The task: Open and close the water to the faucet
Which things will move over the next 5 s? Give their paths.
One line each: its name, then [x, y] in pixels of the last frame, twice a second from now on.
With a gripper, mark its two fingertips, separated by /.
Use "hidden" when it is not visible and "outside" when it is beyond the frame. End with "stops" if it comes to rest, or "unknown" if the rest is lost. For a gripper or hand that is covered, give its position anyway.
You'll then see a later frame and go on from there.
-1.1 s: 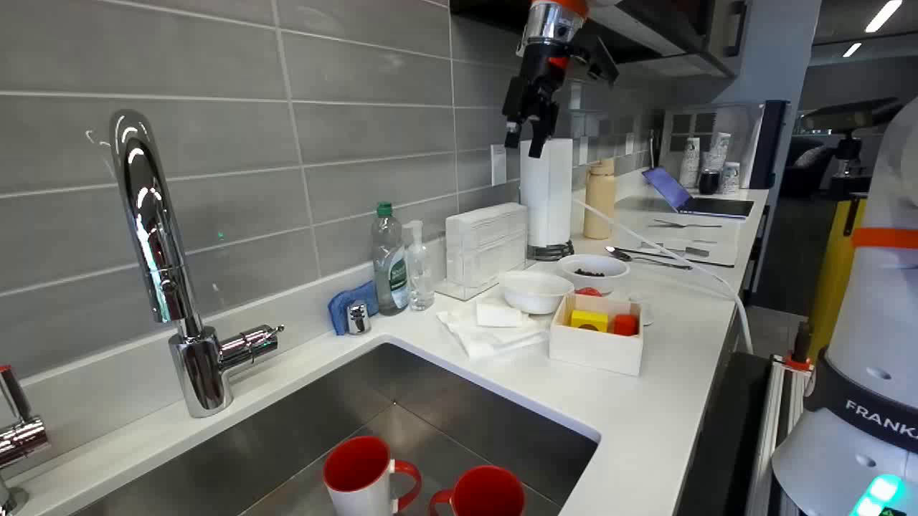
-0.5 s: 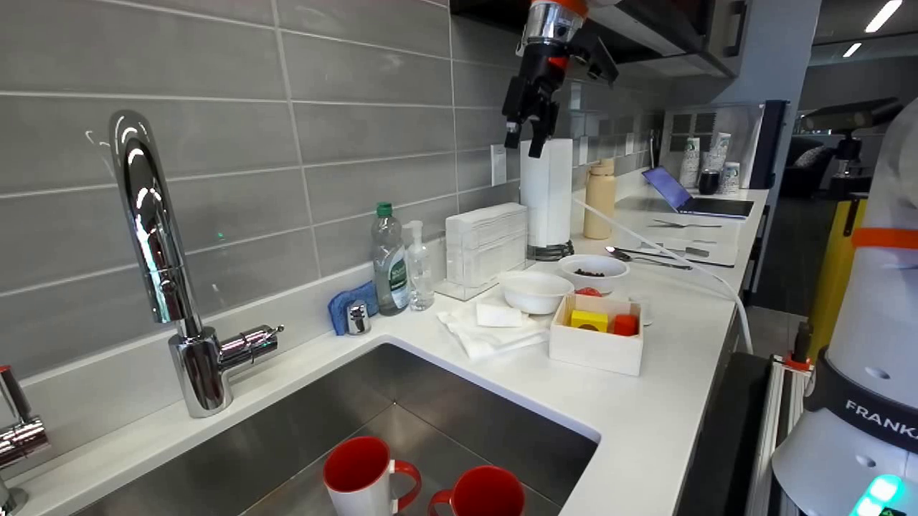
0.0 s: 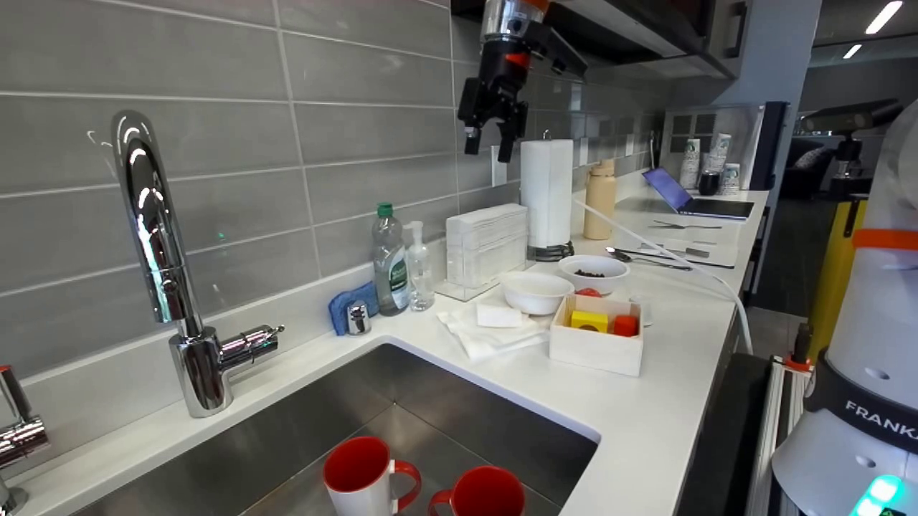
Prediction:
gripper: [504, 161]/[474, 155] [446, 185]/[402, 183] [403, 234]/[350, 246] [380, 287]/[328, 305] [346, 303]/[289, 321] [332, 315]/[276, 334] [332, 307]/[278, 327] [346, 304]/[296, 323] [350, 300]/[299, 318] [361, 294]/[312, 311] [367, 292]/[320, 310]

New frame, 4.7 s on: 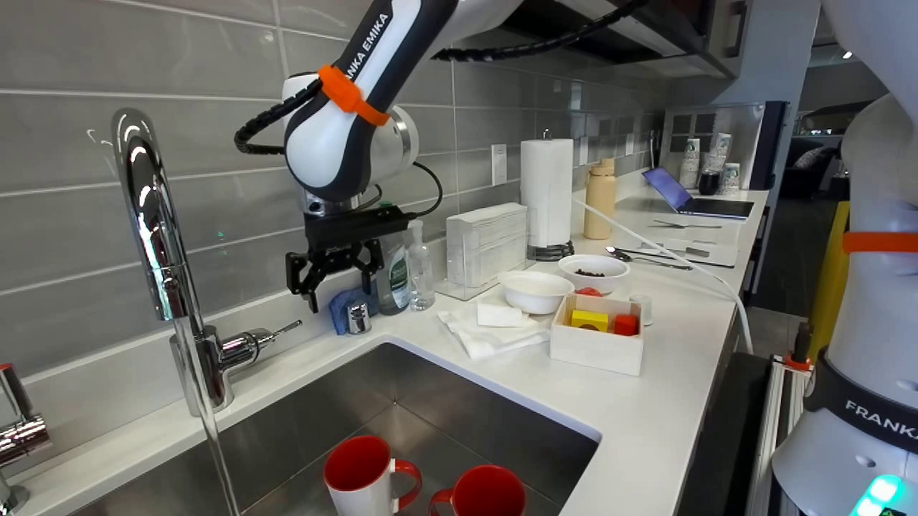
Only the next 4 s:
gripper: [366, 292]/[318, 309] [368, 295]/[321, 312] [365, 301]/[317, 320] [362, 309]/[313, 328] [360, 310]/[311, 329] [355, 314]/[303, 332] [348, 316]/[294, 335] [347, 307]/[293, 326] [348, 258]/[293, 274]

